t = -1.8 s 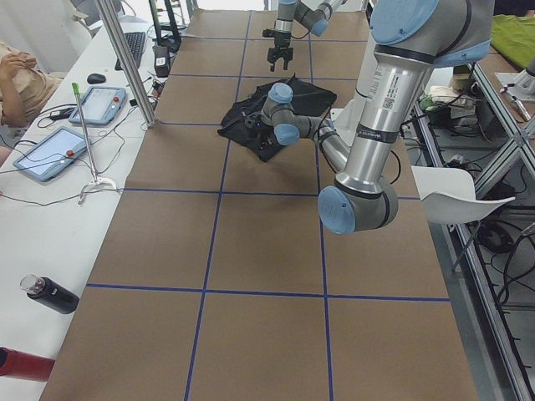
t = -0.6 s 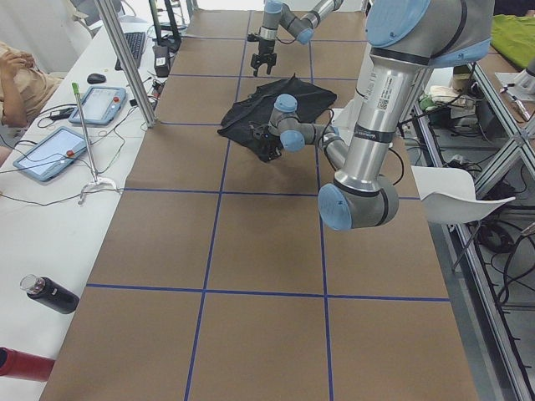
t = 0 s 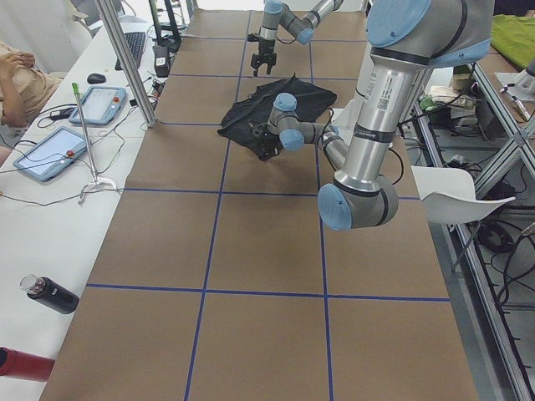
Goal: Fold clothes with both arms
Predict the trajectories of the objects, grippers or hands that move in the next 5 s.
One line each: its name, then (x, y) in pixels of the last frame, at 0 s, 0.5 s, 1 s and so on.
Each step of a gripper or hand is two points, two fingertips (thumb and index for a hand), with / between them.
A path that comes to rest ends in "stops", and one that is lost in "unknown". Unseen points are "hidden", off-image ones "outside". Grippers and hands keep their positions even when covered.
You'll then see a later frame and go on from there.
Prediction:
black garment: (275, 115) (267, 118) (253, 122) (242, 126) stops
robot's left gripper: (264, 154)/(264, 154) (237, 147)/(237, 147) (199, 139)/(199, 139) (177, 132)/(177, 132) (176, 146)/(176, 135) (190, 153)/(190, 134) (198, 161)/(198, 142) (202, 166)/(201, 146) (203, 170)/(202, 150) stops
robot's right gripper: (256, 76)/(268, 75) (256, 76)/(268, 74) (256, 76)/(268, 74) (256, 77)/(268, 75) (262, 87)/(273, 85) (285, 105)/(292, 97) (299, 110)/(297, 103) (302, 107)/(298, 101) (300, 108)/(295, 101) (298, 111)/(294, 105) (295, 111)/(292, 108)

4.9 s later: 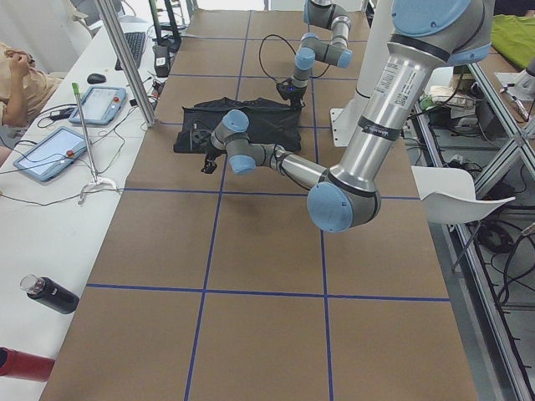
black garment: (240, 127) (240, 127) (243, 125) (247, 124) stops
robot's right gripper: (296, 112)/(292, 107) (291, 108)/(291, 108) (291, 101)/(291, 101) (302, 101)/(302, 101) (298, 97)/(298, 97) (297, 103)/(300, 94) (291, 106)/(301, 100) stops

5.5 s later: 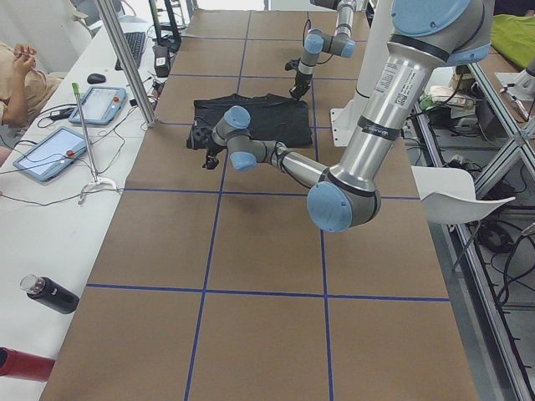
robot's left gripper: (205, 166)/(202, 146) (206, 164)/(204, 145) (240, 150)/(235, 129) (282, 139)/(273, 121) (301, 140)/(292, 123) (311, 145)/(302, 130) (313, 145)/(304, 132) (314, 145)/(306, 133) (314, 144)/(307, 135) (312, 142)/(309, 138) (311, 137)/(311, 137)

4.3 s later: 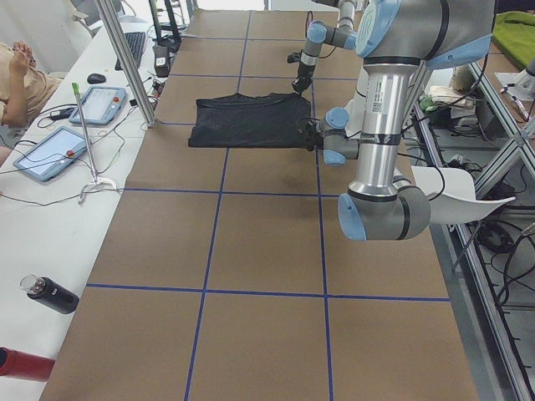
black garment: (251, 122) (252, 121) (254, 120) (256, 118) (255, 117) (245, 119) (239, 120) stops
robot's left gripper: (313, 143)/(308, 136) (311, 139)/(311, 138) (314, 129)/(313, 129) (316, 111)/(316, 110) (293, 98)/(293, 98) (259, 105)/(259, 105) (238, 112)/(237, 111) (202, 133)/(199, 125) (189, 140)/(182, 121) (196, 146)/(194, 125) (202, 160)/(203, 138)
robot's right gripper: (298, 98)/(298, 98) (298, 98)/(298, 98) (298, 97)/(298, 96) (302, 85)/(302, 85) (286, 74)/(286, 74) (265, 74)/(265, 74) (248, 80)/(249, 80) (214, 91)/(220, 90) (198, 84)/(211, 80) (216, 83)/(228, 80) (248, 105)/(249, 105)

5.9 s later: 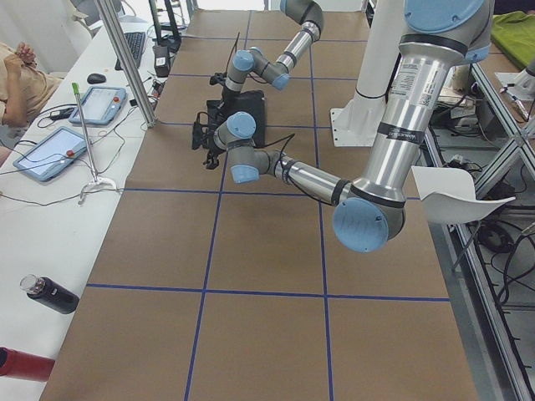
hand on the left: (17, 62)/(23, 58) (17, 62)/(23, 58) (17, 61)/(23, 58) (17, 61)/(23, 58) (17, 61)/(23, 58) (17, 60)/(23, 57) (18, 61)/(24, 57) (20, 61)/(25, 57) (22, 62)/(27, 58) (25, 64)/(31, 59) (30, 65)/(36, 60)
robot's right gripper: (223, 119)/(223, 119) (199, 112)/(199, 112) (209, 102)/(209, 102) (233, 105)/(233, 105) (226, 109)/(226, 109) (207, 101)/(207, 101) (208, 98)/(208, 98) (233, 110)/(233, 110) (231, 118)/(231, 118) (225, 123)/(225, 123) (207, 124)/(207, 124)

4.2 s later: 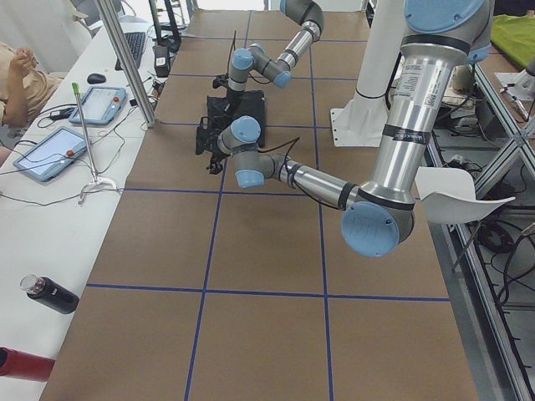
hand on the left: (23, 63)/(28, 58) (27, 64)/(33, 59) (32, 66)/(38, 61) (35, 67)/(42, 63) (37, 69)/(43, 66) (35, 68)/(41, 64) (33, 67)/(38, 62) (31, 66)/(36, 60) (24, 65)/(30, 59) (18, 63)/(23, 59) (13, 62)/(19, 58)
robot's left gripper: (208, 168)/(210, 145) (209, 167)/(210, 145) (209, 168)/(210, 145) (210, 170)/(211, 147) (210, 172)/(212, 149) (206, 184)/(212, 162) (202, 207)/(213, 184) (201, 244)/(218, 221) (213, 261)/(231, 238) (220, 259)/(238, 236) (226, 242)/(245, 219)
robot's right gripper: (229, 120)/(229, 120) (218, 125)/(218, 125) (201, 122)/(201, 122) (196, 118)/(196, 118) (212, 109)/(212, 109) (225, 86)/(228, 83) (234, 49)/(238, 45) (250, 18)/(251, 11) outside outside outside

